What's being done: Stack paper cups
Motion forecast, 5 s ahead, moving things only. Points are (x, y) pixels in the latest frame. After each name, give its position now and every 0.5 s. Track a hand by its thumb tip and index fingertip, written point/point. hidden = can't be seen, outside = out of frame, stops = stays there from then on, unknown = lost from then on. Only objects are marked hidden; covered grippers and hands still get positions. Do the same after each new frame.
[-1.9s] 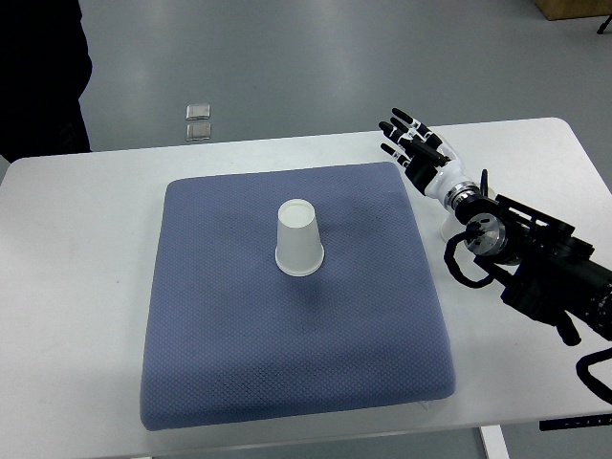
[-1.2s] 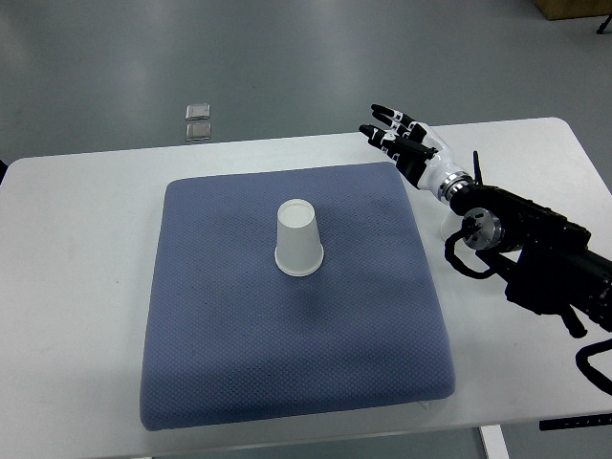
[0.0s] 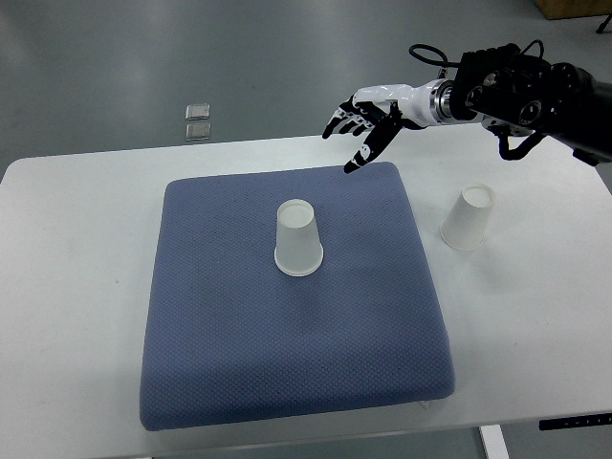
white paper cup: (468, 219) (468, 219) (468, 219) (468, 219) (468, 219) (468, 219) (468, 219) (468, 219) (472, 221) (474, 147) (443, 61)
five-fingered robot hand: (346, 170)/(324, 136) (413, 208)/(380, 189) (466, 171)/(430, 149) (496, 142)/(461, 117) (484, 153)/(457, 124) (459, 198)/(443, 168) (460, 219)/(447, 190) (465, 227)/(454, 198) (468, 221)/(461, 200) (470, 145)/(460, 126) (437, 57)/(421, 37)

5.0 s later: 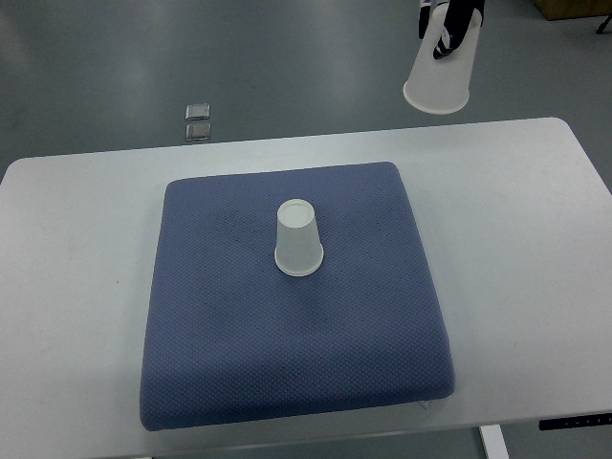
white paper cup: (443, 61) (315, 116) (298, 158) (289, 183) (294, 188) (298, 182) (308, 183) (311, 187) (308, 191) (303, 198) (307, 210)
five-fingered robot hand: (437, 56)/(421, 37) (311, 111)/(292, 91) (296, 152)/(280, 133) (288, 177)/(272, 159) (292, 183)/(276, 164) (296, 178)/(279, 159) (305, 179)/(288, 161) (309, 184)/(293, 165) (308, 187)/(292, 168) (304, 195)/(288, 174) (303, 198)/(288, 176)

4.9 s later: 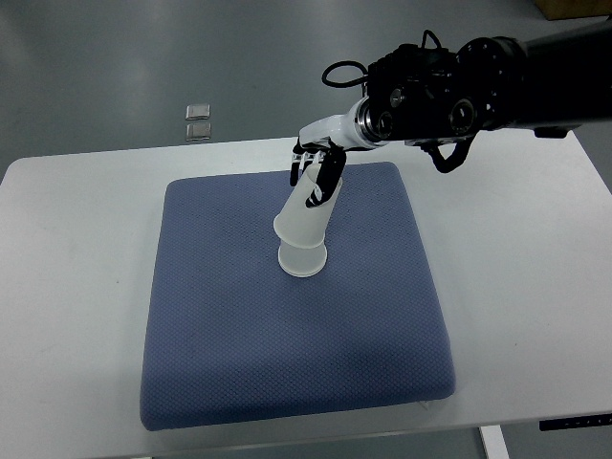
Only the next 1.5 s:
white paper cup: (307, 208) (307, 220) (307, 232) (307, 245)
five-fingered robot hand: (308, 205)/(293, 185) (286, 173)/(270, 145) (265, 141)/(247, 105) (243, 109)/(224, 66)

